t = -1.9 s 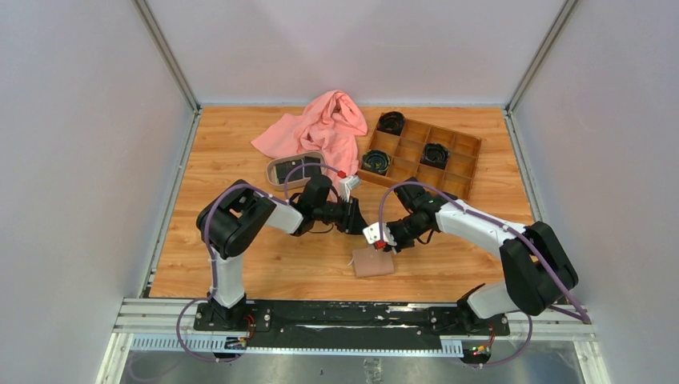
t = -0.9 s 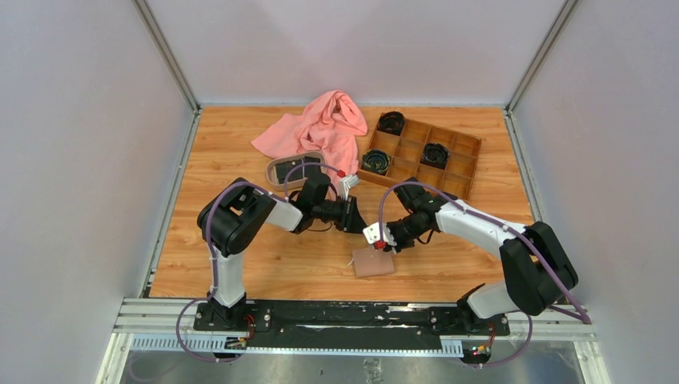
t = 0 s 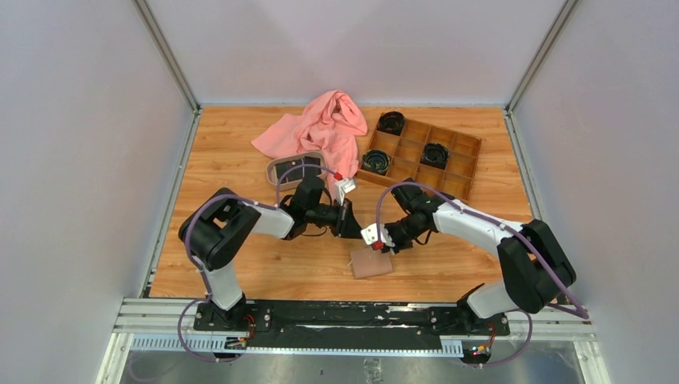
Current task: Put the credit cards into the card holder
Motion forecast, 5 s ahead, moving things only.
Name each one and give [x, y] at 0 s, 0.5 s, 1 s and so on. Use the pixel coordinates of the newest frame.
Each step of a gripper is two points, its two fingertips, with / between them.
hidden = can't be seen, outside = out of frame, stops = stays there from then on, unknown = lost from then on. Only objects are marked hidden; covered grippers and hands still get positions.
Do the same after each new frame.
robot's left gripper: [366, 236]/[366, 236] [363, 247]/[363, 247] [361, 249]/[361, 249] [360, 251]/[361, 252] [348, 236]/[360, 245] [355, 238]/[360, 242] stops
robot's right gripper: [382, 252]/[381, 250] [380, 253]/[379, 252] [382, 270]/[378, 264] stops

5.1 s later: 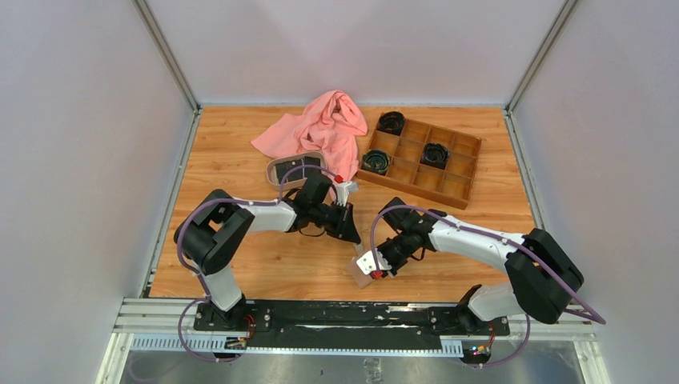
robot's left gripper: [360, 240]/[360, 241] [358, 243]/[360, 243] [358, 240]/[359, 241] [359, 239]/[360, 240] [359, 240]/[359, 240] [357, 242]/[357, 242] [362, 251]/[362, 251] [364, 253]/[364, 253] stops

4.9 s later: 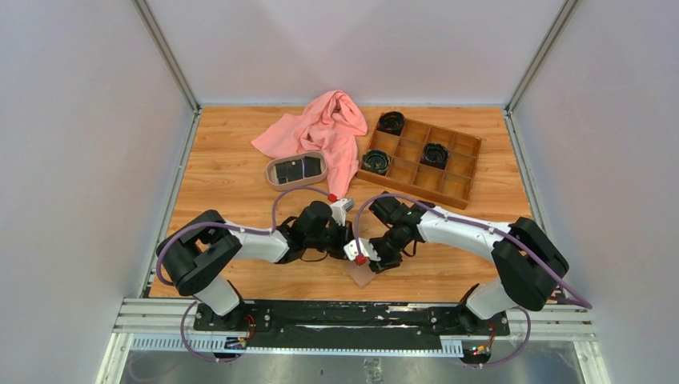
robot's left gripper: [365, 256]/[365, 256] [364, 256]/[364, 256] [365, 255]/[365, 255] [369, 260]/[369, 260] [355, 247]/[360, 249] [334, 260]/[347, 264] [340, 260]/[352, 263] stops
robot's right gripper: [377, 272]/[372, 264] [385, 276]/[370, 256] [379, 268]/[369, 256] [377, 267]/[368, 256] [383, 274]/[369, 256] [365, 251]/[355, 236] [362, 252]/[357, 243] [360, 252]/[355, 244] [358, 248]/[353, 238] [355, 247]/[351, 240] [353, 244]/[353, 244]

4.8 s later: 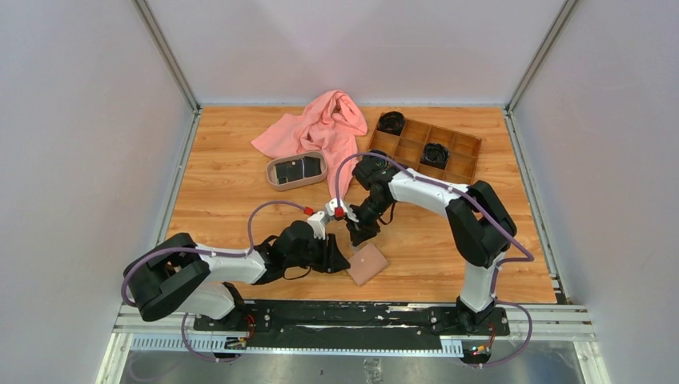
robot's left gripper: [343, 262]/[350, 264] [344, 255]/[349, 256] [360, 264]/[361, 264] [359, 264]/[359, 264] [358, 263]/[358, 263] [358, 263]/[358, 263] [358, 263]/[358, 263] [358, 263]/[358, 263] [358, 263]/[358, 263] [358, 263]/[358, 263] [354, 256]/[355, 256]
robot's right gripper: [354, 245]/[352, 242] [354, 244]/[354, 244] [357, 242]/[357, 242] [361, 244]/[361, 244] [366, 253]/[366, 253] [365, 256]/[365, 256] stops

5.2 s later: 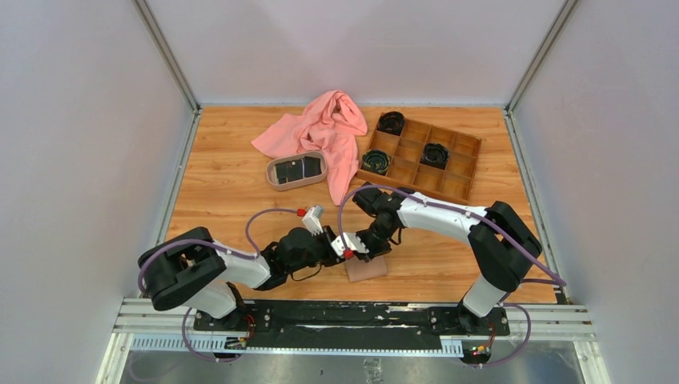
robot's left gripper: [357, 250]/[358, 250] [361, 250]/[361, 250] [365, 252]/[365, 252] [365, 254]/[365, 254] [365, 255]/[365, 255] [364, 255]/[364, 255] [354, 240]/[360, 239] [310, 178]/[337, 192] [259, 186]/[287, 203] [250, 196]/[277, 212] [250, 206]/[277, 221]
robot's right gripper: [366, 261]/[366, 261] [366, 262]/[366, 262] [366, 262]/[366, 262] [366, 262]/[366, 262] [365, 262]/[365, 262] [370, 268]/[365, 261] [385, 248]/[378, 231] [432, 201]/[452, 172] [438, 188]/[468, 165] stops

